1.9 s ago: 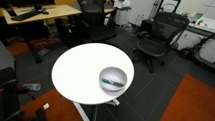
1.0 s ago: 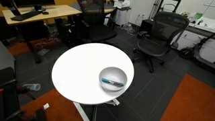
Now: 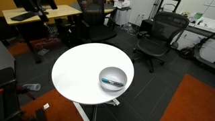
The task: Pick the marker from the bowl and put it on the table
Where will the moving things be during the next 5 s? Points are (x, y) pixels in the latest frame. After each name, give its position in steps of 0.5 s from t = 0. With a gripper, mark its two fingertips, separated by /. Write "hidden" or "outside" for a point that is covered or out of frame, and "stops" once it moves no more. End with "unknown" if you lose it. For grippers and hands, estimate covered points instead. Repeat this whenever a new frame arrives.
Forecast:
gripper: (48, 20)/(55, 9) (67, 33)/(75, 21) (81, 47)/(89, 35) (92, 58)/(98, 45) (97, 64)/(102, 52) (100, 70)/(105, 57) (100, 71)/(106, 58) (105, 75)/(110, 62) (109, 79)/(113, 66) (107, 82)/(111, 70) (106, 84)/(110, 72)

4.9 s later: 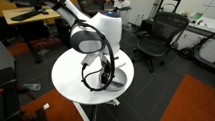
teal marker: (113, 82) (113, 82) (113, 82) (113, 82) (113, 82) (112, 79) (109, 74) (103, 67) (92, 61) (83, 59) (80, 61)
gripper: (106, 84)/(110, 72) (110, 85)/(113, 73) (112, 86)/(115, 75) (114, 85)/(116, 80) (115, 84)/(116, 81) (114, 82)/(115, 79) (113, 77)/(114, 75) (107, 69)/(107, 66) (95, 61)/(95, 59) (86, 59)/(86, 57) (83, 62)/(83, 60)

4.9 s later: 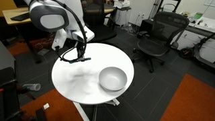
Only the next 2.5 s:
teal marker: (80, 61) (77, 63) (78, 69) (79, 74) (79, 71) (79, 75)
gripper: (83, 61)/(83, 59) (81, 64)/(81, 62) (80, 65)/(81, 61) (81, 68)/(82, 59) (82, 65)/(82, 55) (77, 62)/(77, 52)

